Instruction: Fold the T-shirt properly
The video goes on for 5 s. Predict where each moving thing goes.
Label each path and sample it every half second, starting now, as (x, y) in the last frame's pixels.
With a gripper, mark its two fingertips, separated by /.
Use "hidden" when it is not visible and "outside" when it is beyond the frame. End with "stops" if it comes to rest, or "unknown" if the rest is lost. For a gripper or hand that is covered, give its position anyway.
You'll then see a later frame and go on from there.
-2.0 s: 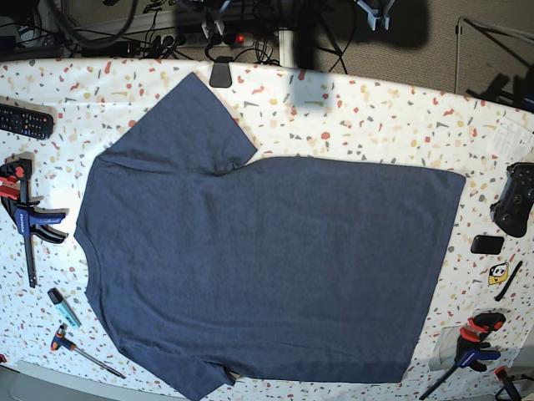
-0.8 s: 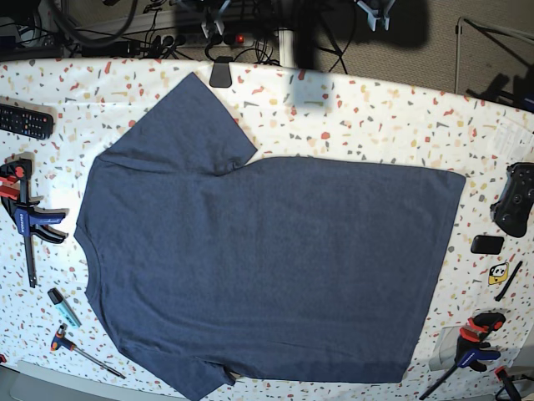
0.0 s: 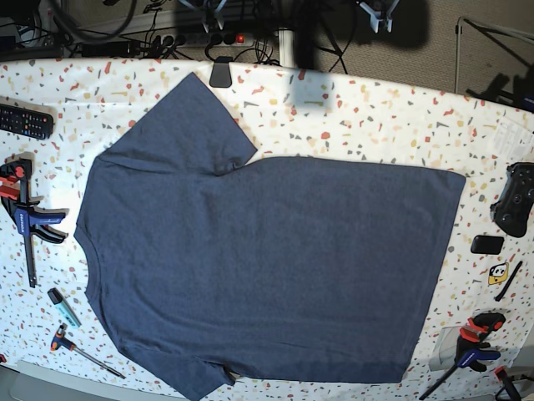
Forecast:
robot's left gripper: (361, 2)/(353, 2) outside outside (438, 59)/(427, 53) (453, 129)/(441, 114) (439, 172)/(431, 157) (437, 183)/(432, 168) (442, 170)/(442, 169) (447, 169)/(447, 168) stops
robot's right gripper: outside/(236, 0) outside outside outside/(184, 1) (158, 42)/(152, 48) (158, 72)/(137, 90) (158, 75)/(137, 93) (143, 91)/(125, 109) (144, 99)/(133, 119) (171, 106)/(165, 125) (176, 112)/(171, 131)

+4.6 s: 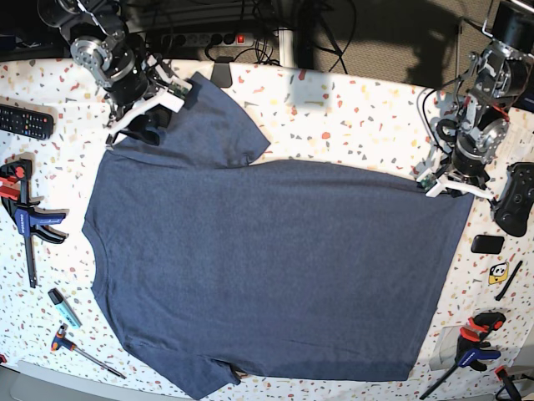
dark blue T-shirt: (258, 254) (258, 255) (259, 255) (259, 243) (253, 216) (251, 202) (248, 216) (245, 233) (251, 242) (262, 242) (261, 241)
robot's left gripper: (447, 169)/(447, 168) (447, 169)/(447, 168) (447, 169)/(447, 168) (450, 165)/(449, 165) (443, 123)/(442, 122) (446, 102)/(445, 102) (416, 144)/(416, 144) (430, 204)/(429, 203) (455, 221)/(455, 220) (473, 218)/(472, 217) (466, 243)/(465, 243)
robot's right gripper: (173, 110)/(167, 129) (181, 113)/(175, 133) (183, 121)/(182, 125) (165, 122)/(164, 123) (141, 86)/(140, 87) (138, 69)/(137, 70) (129, 136)/(128, 137) (120, 171)/(119, 171) (121, 174)/(120, 175) (121, 174)/(120, 174) (124, 171)/(123, 171)

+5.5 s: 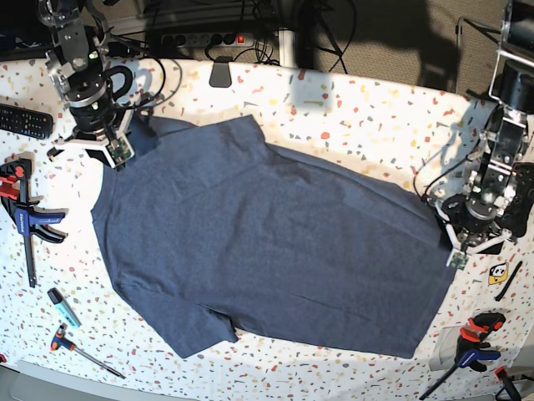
robot's left gripper: (460, 248)/(459, 248) (487, 274)/(466, 267) (486, 261)/(464, 258) (469, 266)/(447, 263) (468, 261)/(446, 257) (466, 252)/(444, 249) stops
robot's right gripper: (129, 169)/(128, 169) (131, 167)/(130, 167) (151, 146)/(139, 158) (183, 119)/(169, 145) (177, 134)/(166, 156) (211, 115)/(203, 133) (238, 122)/(228, 147) (238, 136)/(237, 137) (242, 164)/(241, 166) (231, 139)/(230, 141) (235, 128)/(233, 134)

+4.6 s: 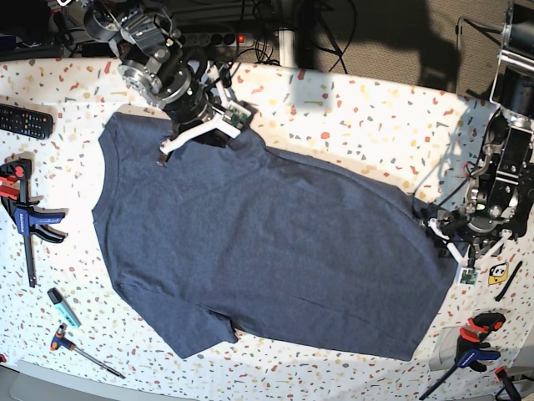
robot's left gripper: (466, 254)/(444, 250) (466, 253)/(444, 250) (466, 253)/(444, 250) (466, 252)/(444, 249) (468, 251)/(446, 247) (471, 252)/(449, 248) (464, 240)/(443, 233) (453, 232)/(442, 212) (492, 248)/(485, 226) (445, 223)/(443, 203) (461, 227)/(460, 211)
robot's right gripper: (231, 140)/(230, 142) (235, 130)/(234, 131) (237, 156)/(236, 157) (230, 214)/(229, 215) (234, 255)/(233, 256) (217, 258)/(210, 264) (193, 199)/(186, 207) (159, 141)/(151, 148) (152, 133)/(144, 141) stops

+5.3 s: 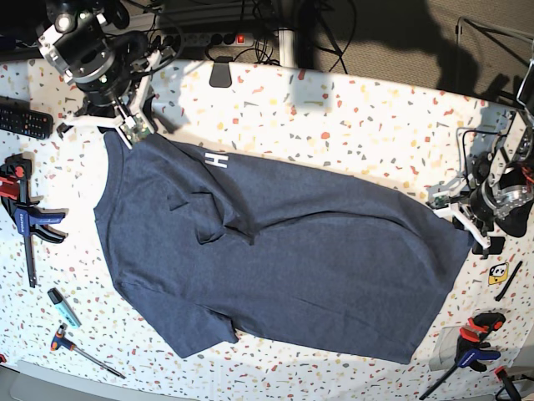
dark blue T-shirt: (260, 248) (261, 248) (261, 249) (261, 249) (262, 246) (270, 219) (256, 194) (239, 180) (237, 174) stops
robot's left gripper: (460, 215)/(460, 214) (459, 211)/(459, 210) (454, 211)/(454, 211) (454, 211)/(454, 211) (464, 207)/(464, 206) (472, 159)/(472, 158) (455, 120)/(455, 119) (455, 110)/(447, 95) (464, 113)/(452, 87) (403, 143)/(389, 115) (373, 143)/(358, 114)
robot's right gripper: (155, 130)/(146, 137) (158, 87)/(136, 109) (164, 122)/(144, 143) (171, 136)/(153, 158) (124, 150)/(123, 152) (118, 123)/(117, 124) (91, 89)/(90, 90) (72, 86)/(67, 90) (79, 101)/(66, 112) (106, 109)/(92, 119) (108, 110)/(93, 120)

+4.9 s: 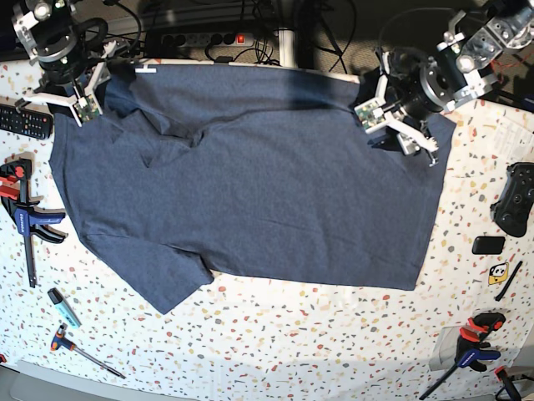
robot's left gripper: (374, 143)/(359, 114) (372, 139)/(358, 112) (379, 188)/(362, 163) (430, 230)/(410, 218) (427, 249)/(406, 237) (435, 286)/(415, 277) (433, 310)/(415, 304) (429, 280)/(410, 277) (410, 263)/(400, 261) (401, 259)/(399, 258) (399, 257)/(398, 257)
robot's right gripper: (108, 110)/(93, 120) (108, 110)/(93, 120) (107, 112)/(93, 121) (107, 112)/(93, 121) (111, 131)/(96, 141) (116, 154)/(100, 163) (109, 163)/(94, 169) (109, 161)/(93, 167) (106, 161)/(90, 167) (100, 216)/(84, 220) (93, 250)/(71, 251)

